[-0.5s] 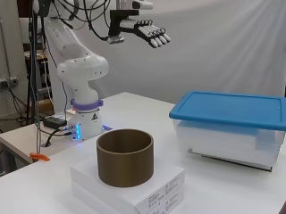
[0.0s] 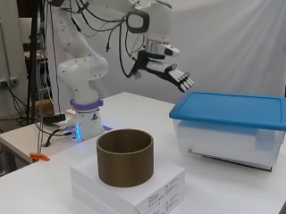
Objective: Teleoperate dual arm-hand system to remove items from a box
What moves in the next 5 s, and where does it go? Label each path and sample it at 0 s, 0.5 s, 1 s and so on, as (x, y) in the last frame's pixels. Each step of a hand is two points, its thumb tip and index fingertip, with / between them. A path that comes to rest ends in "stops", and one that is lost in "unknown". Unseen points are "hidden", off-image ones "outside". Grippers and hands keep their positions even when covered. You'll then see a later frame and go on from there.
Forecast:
blue plastic lid: (234, 109) (235, 110) (237, 111) (247, 97) (268, 87) (236, 88) (197, 106) (181, 115) stops
red snack packet: hidden hidden hidden (220, 116) (220, 116) (220, 116) (220, 116) (220, 116) (220, 116) (220, 116) (216, 106)
five-fingered robot hand: (177, 81)/(192, 84) (177, 93)/(196, 94) (178, 105)/(200, 103) (194, 77)/(213, 71) (227, 57)/(241, 52) (214, 53)/(224, 49) (193, 72)/(204, 73) (192, 85)/(207, 91) (202, 91)/(223, 99) (212, 97)/(239, 107) (213, 93)/(236, 100)

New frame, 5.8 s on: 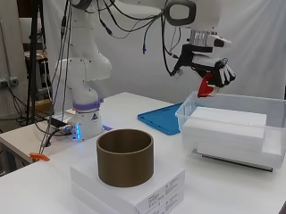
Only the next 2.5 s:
red snack packet: (209, 85) (162, 93) (177, 93) hidden hidden hidden
five-fingered robot hand: (211, 81)/(222, 83) (168, 89)/(178, 90) (181, 88)/(193, 90) (172, 92)/(175, 98) (171, 84)/(174, 91) (187, 67)/(199, 71)

